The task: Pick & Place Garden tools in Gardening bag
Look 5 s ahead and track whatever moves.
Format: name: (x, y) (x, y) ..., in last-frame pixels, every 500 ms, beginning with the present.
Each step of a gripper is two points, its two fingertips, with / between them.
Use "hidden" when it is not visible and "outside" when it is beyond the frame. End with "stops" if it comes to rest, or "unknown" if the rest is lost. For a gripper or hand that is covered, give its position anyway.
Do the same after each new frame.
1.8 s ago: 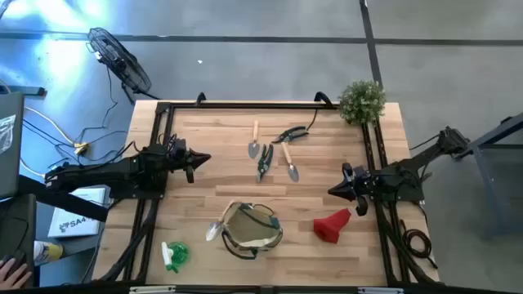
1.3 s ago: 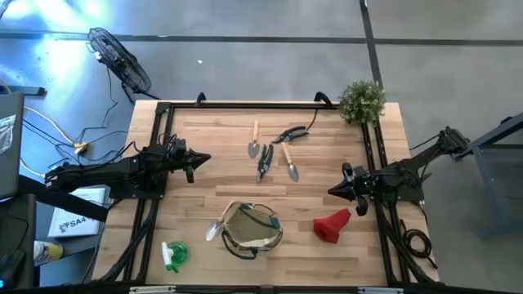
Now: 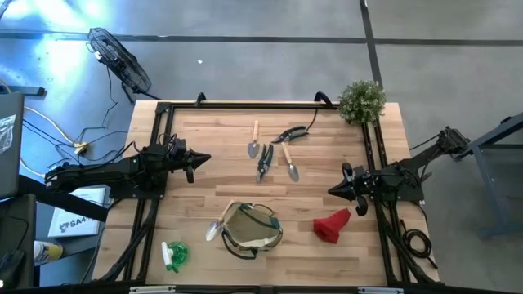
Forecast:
robot's left gripper: (211, 158)/(211, 158) (211, 158)/(211, 158) (211, 159)/(211, 159) (211, 162)/(211, 162) (211, 172)/(210, 178) (209, 156)/(204, 168) (192, 157)/(183, 172) (217, 187)/(210, 204) (201, 188)/(210, 201) (178, 218)/(188, 230) (147, 239)/(152, 256)
robot's right gripper: (327, 192)/(327, 192) (327, 192)/(327, 192) (327, 192)/(327, 192) (328, 184)/(328, 184) (331, 179)/(330, 176) (336, 178)/(334, 167) (331, 193)/(327, 182) (327, 199)/(322, 188) (327, 202)/(321, 192) (326, 208)/(321, 199) (322, 206)/(319, 197)

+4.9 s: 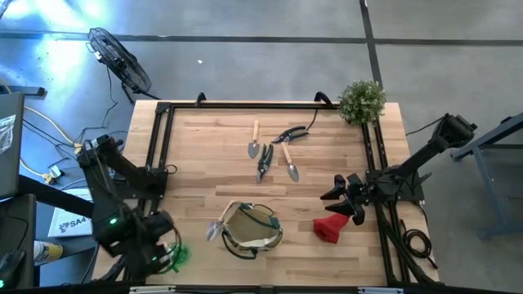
green spray bottle: (175, 256) (175, 256) (175, 256) (175, 256) (175, 256) (175, 256) (177, 255) (178, 255) (192, 246) (227, 229) (233, 229)
robot's left gripper: (151, 237)/(159, 253) (152, 237)/(148, 256) (165, 229)/(156, 244) (169, 245)/(159, 259) (171, 247)/(160, 260) (177, 247)/(166, 259) (176, 249)/(169, 256) (177, 253)/(173, 257) (184, 245)/(181, 250) (220, 227)/(218, 232) (228, 227)/(224, 231)
robot's right gripper: (324, 208)/(320, 199) (322, 202)/(319, 193) (323, 197)/(320, 189) (322, 191)/(319, 184) (322, 192)/(319, 185) (321, 191)/(319, 184) (320, 190)/(319, 183) (320, 190)/(319, 183) (321, 194)/(318, 187) (318, 198)/(316, 191) (313, 206)/(311, 198)

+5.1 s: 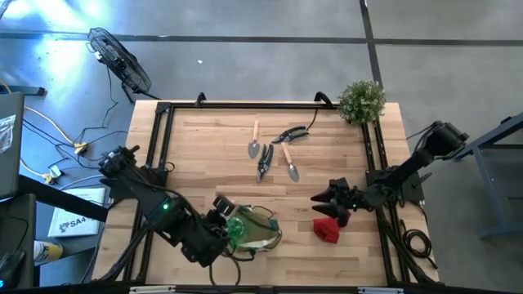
red glove: (331, 225) (331, 225) (331, 225) (331, 225) (331, 225) (331, 225) (331, 225) (331, 225) (331, 225) (334, 225) (342, 225)
khaki gardening bag: (251, 229) (244, 229) (238, 229) stops
robot's left gripper: (227, 226)/(224, 231) (225, 227)/(222, 232) (227, 221)/(223, 227) (232, 213)/(225, 224) (229, 203)/(225, 217) (204, 238)/(200, 253) (192, 247)/(191, 263) (196, 240)/(198, 254) stops
robot's right gripper: (311, 208)/(310, 200) (307, 213)/(306, 204) (307, 213)/(306, 204) (307, 213)/(306, 204) (311, 220)/(307, 210) (307, 246)/(304, 230) (317, 238)/(319, 230) (318, 235)/(321, 229) (321, 227)/(325, 221) stops

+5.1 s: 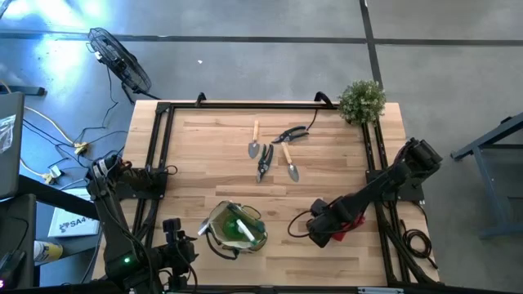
green spray bottle: (237, 229) (237, 229) (237, 229) (237, 229) (237, 229) (237, 229) (237, 229) (238, 229) (246, 228) (255, 227) (265, 226)
red glove: (343, 225) (351, 225) (353, 226) (350, 229) (315, 240) (273, 257) (245, 245) (229, 234) (230, 230) (235, 227) (240, 224)
khaki gardening bag: (236, 228) (236, 228) (236, 228) (236, 228) (236, 228) (236, 228) (236, 228) (237, 228) (243, 227) (251, 226) (259, 225)
robot's right gripper: (326, 228)/(330, 223) (335, 230)/(340, 225) (348, 225)/(348, 225) (335, 228)/(335, 228) (309, 260)/(309, 260) (280, 269)/(280, 269) (247, 245)/(247, 245) (227, 236)/(227, 236) (224, 224)/(224, 224) (238, 223)/(238, 223) (237, 227)/(238, 223)

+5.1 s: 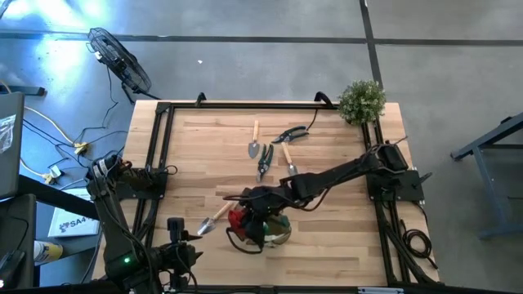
green spray bottle: (266, 225) (273, 225) (281, 222) (293, 216) (305, 210) (305, 217) stops
red glove: (241, 223) (248, 222) (257, 219) (269, 214) (280, 209) (283, 216) (285, 213) stops
khaki gardening bag: (261, 225) (265, 225) (273, 222) (284, 216) (295, 209) (297, 218) stops
robot's right gripper: (238, 226)/(239, 222) (248, 226)/(249, 224) (269, 214)/(269, 213) (280, 207)/(280, 207) (283, 214)/(283, 213) (283, 219)/(284, 217) (288, 218)/(292, 212) (298, 216)/(303, 211) (310, 202)/(315, 198) (326, 212)/(330, 206) (322, 209)/(326, 202)

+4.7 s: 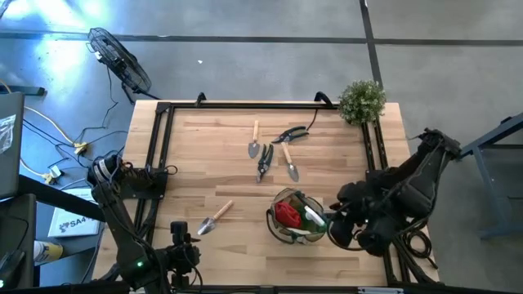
robot's left gripper: (200, 241)/(200, 254) (200, 241)/(201, 254) (201, 242)/(201, 255) (201, 242)/(201, 256) (201, 243)/(201, 256) (201, 243)/(201, 256) (206, 238)/(207, 251) (208, 244)/(209, 257) (199, 228)/(204, 239) (213, 210)/(218, 221) (213, 212)/(217, 224)
robot's right gripper: (324, 212)/(328, 205) (322, 214)/(325, 206) (320, 223)/(322, 215) (319, 224)/(321, 216) (319, 224)/(321, 216) (319, 224)/(321, 216) (304, 211)/(307, 203) (283, 180)/(287, 173) (278, 217)/(281, 209) (266, 244)/(269, 236) (273, 259)/(273, 250)

